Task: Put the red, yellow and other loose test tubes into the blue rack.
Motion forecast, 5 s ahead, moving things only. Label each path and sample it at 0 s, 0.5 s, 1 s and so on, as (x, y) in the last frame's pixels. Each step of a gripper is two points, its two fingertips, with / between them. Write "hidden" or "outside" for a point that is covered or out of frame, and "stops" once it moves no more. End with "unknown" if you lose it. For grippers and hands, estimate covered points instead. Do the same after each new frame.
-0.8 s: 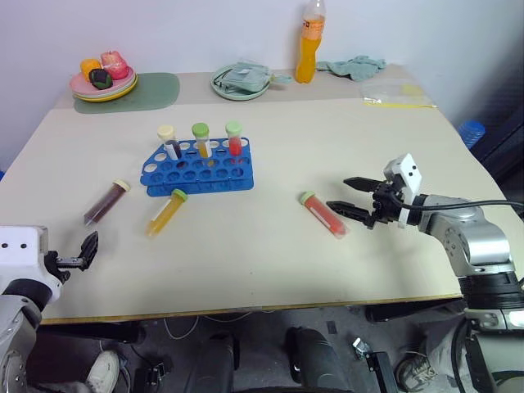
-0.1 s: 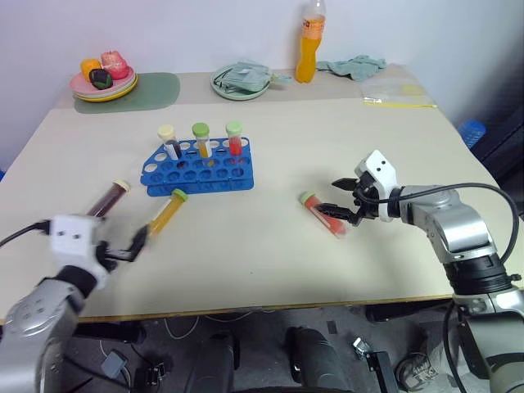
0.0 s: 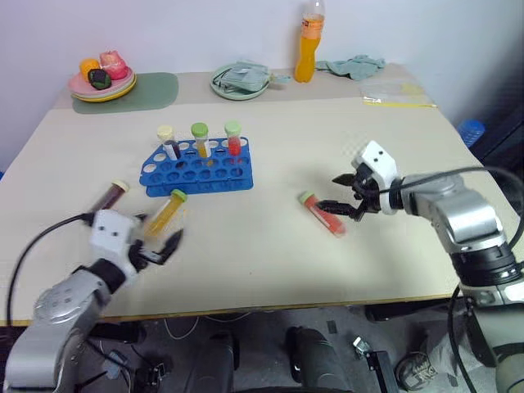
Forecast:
red test tube with light green cap: (323, 214) (304, 200) (285, 186) (253, 158) (234, 153) (225, 153) (228, 160) (230, 165) (226, 165) (234, 164) (238, 163)
yellow test tube with green cap: (166, 213) (166, 213) (165, 213) (161, 214) (161, 214) (161, 214) (161, 214) (160, 215) (158, 216) (154, 172) (182, 146)
left gripper: (146, 214)/(183, 228) (176, 217)/(210, 236) (206, 220)/(237, 243) (202, 214)/(234, 234) (158, 201)/(195, 214) (141, 198)/(180, 207) (135, 197)/(174, 204) (138, 201)/(168, 208) (151, 208)/(165, 219) (146, 170)/(162, 174) (173, 147)/(191, 147)
right gripper: (315, 205)/(332, 180) (295, 194)/(307, 175) (275, 184)/(283, 169) (243, 158)/(252, 146) (224, 147)/(237, 140) (215, 145)/(229, 139) (211, 148)/(233, 133) (213, 179)/(235, 151) (220, 228)/(232, 189) (225, 223)/(239, 189) (229, 216)/(246, 187)

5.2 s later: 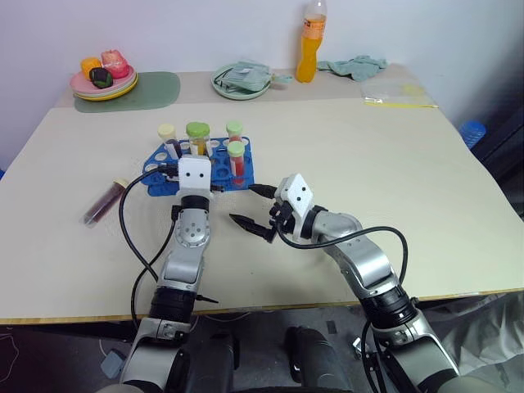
yellow test tube with green cap: (198, 153) (204, 153) (202, 166) (199, 166) (196, 167) (198, 167) (201, 166) stops
dark brown test tube with cream cap: (106, 203) (106, 203) (106, 203) hidden (104, 201) (132, 175) (160, 148) (170, 149) (169, 155) (172, 160) (169, 165)
left gripper: (189, 153)/(207, 153) (195, 153)/(213, 153) (168, 151)/(211, 151) (99, 146)/(142, 149) (85, 190)/(109, 199) (116, 167)/(139, 172) (148, 145)/(169, 145) (160, 146)/(179, 145) (156, 151)/(177, 150) (158, 153)/(179, 147) (88, 202)/(125, 201)
right gripper: (229, 214)/(248, 187) (230, 213)/(249, 186) (229, 213)/(248, 185) (226, 213)/(246, 185) (223, 215)/(242, 186) (223, 215)/(242, 186) (223, 215)/(242, 187) (225, 214)/(245, 187) (228, 215)/(247, 188) (228, 215)/(247, 188) (290, 199)/(309, 173)

